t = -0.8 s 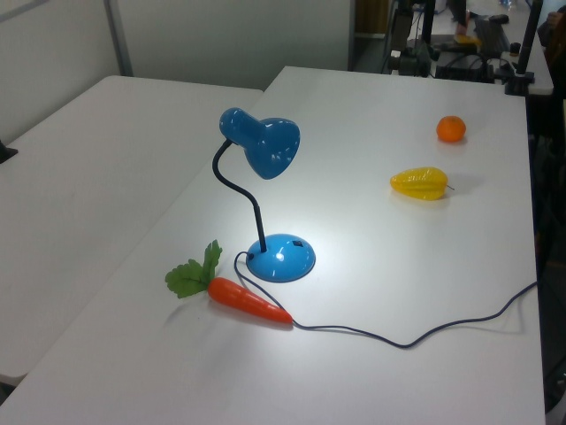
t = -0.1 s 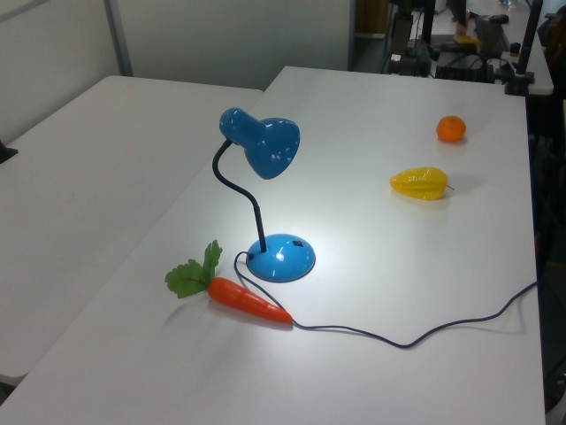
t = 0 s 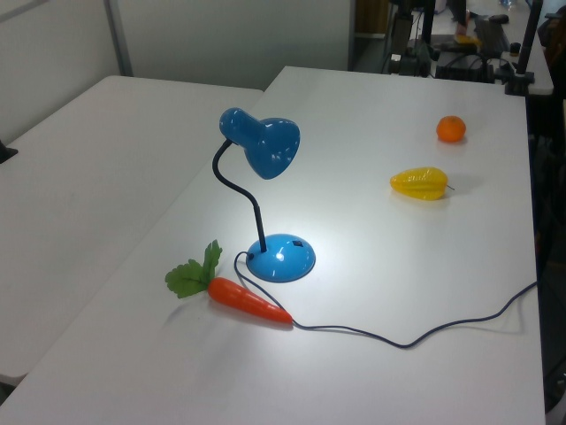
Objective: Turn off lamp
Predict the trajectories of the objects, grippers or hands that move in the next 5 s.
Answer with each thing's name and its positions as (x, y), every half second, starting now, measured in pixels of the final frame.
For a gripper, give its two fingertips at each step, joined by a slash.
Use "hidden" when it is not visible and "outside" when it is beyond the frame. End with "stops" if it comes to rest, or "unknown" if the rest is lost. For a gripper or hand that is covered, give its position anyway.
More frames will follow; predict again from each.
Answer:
gripper: (397, 61)/(395, 73) (394, 66)/(392, 74) (391, 73)/(391, 74) (383, 96)/(383, 96) (351, 132)/(351, 132) (325, 159)/(325, 160) (312, 193)/(312, 193) (304, 216)/(304, 216) (300, 232)/(300, 232) (298, 242)/(298, 242) (297, 244)/(297, 244)

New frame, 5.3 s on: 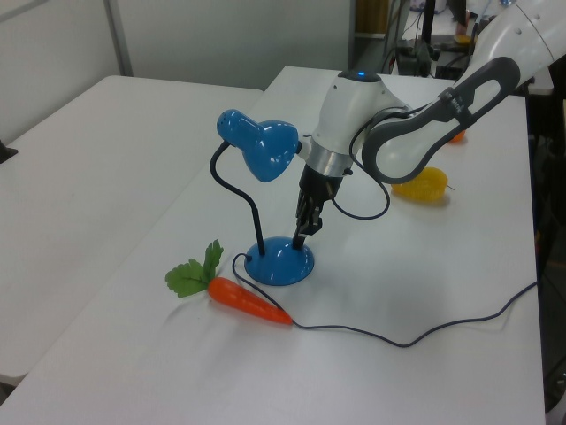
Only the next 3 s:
gripper: (297, 244)/(297, 244) (299, 245)/(299, 245) (302, 245)/(302, 246) (335, 225)/(337, 232) (364, 165)/(369, 184) (407, 90)/(407, 104) (411, 59)/(406, 71)

